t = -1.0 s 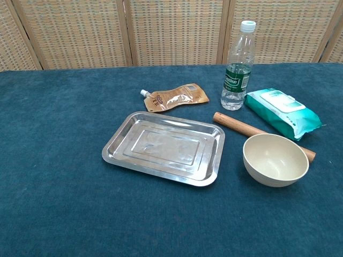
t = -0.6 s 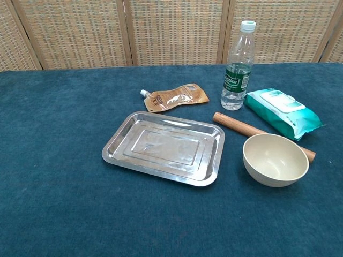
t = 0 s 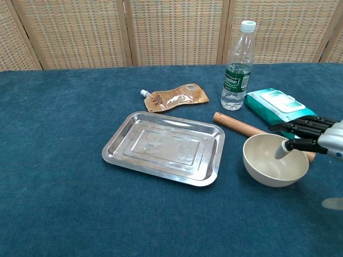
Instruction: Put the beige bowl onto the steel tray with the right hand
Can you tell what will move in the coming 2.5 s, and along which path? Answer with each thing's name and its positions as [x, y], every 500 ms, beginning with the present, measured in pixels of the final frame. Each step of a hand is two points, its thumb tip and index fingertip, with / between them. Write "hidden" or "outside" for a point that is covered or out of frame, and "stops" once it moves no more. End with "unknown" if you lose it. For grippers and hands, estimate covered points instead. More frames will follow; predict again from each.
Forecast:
beige bowl: [275, 160] [276, 161] [234, 129] [162, 117] [157, 128] [163, 132]
five-fingered robot hand: [323, 203]/[277, 157] [294, 185]/[293, 179] [258, 149]/[257, 145] [186, 131]/[183, 128] [180, 136]/[161, 121] [188, 136]/[144, 102]

